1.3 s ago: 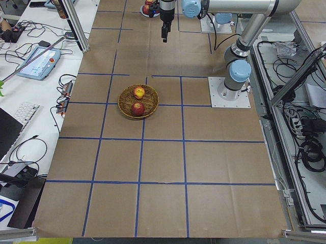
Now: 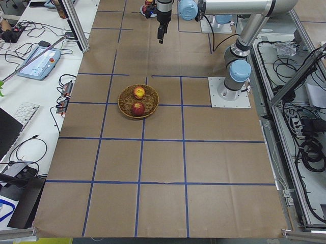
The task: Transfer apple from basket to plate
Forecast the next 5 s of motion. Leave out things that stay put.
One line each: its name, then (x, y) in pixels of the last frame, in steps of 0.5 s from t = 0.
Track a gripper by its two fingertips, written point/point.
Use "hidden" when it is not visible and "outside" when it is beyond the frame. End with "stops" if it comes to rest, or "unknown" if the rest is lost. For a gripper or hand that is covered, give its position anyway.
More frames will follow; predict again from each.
yellow-red apple: (139, 93) (139, 93) (139, 93) (139, 93) (139, 93) (139, 93) (139, 92) (137, 82) (136, 65) (141, 54) (144, 47)
robot's left gripper: (161, 44)/(165, 34) (162, 47)/(166, 38) (157, 69)/(163, 60) (146, 89)/(155, 80) (139, 95)/(149, 87) (137, 99)/(147, 90) (137, 99)/(145, 93) (134, 89)/(139, 85) (136, 67)/(140, 63) (144, 54)/(146, 50) (147, 53)/(149, 49)

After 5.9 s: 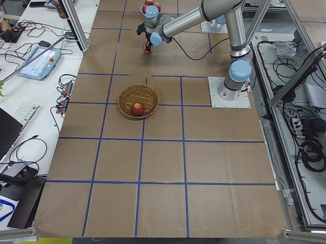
yellow-red apple: (148, 47) (148, 47) (148, 47) (148, 47) (148, 47) (148, 47) (148, 47) (148, 47) (148, 47) (148, 47) (148, 39)
robot's left gripper: (149, 52)/(152, 48) (150, 52)/(152, 47) (148, 49)/(152, 41) (146, 41)/(151, 32) (159, 38)/(163, 29) (162, 41)/(166, 32) stops
robot's right gripper: outside outside outside outside outside (155, 1)/outside (149, 22)/(151, 15) (147, 40)/(149, 31) (147, 49)/(149, 41) (148, 51)/(149, 45) (146, 47)/(147, 43)

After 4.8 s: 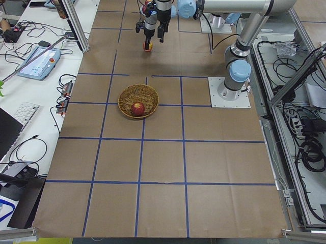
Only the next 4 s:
yellow-red apple: (148, 47) (147, 25) (147, 8) (148, 1) stops
robot's right gripper: (147, 50)/(148, 45) (145, 34)/(146, 29) (147, 5)/(147, 0) outside (151, 0)/outside (150, 3)/outside (150, 3)/outside outside outside

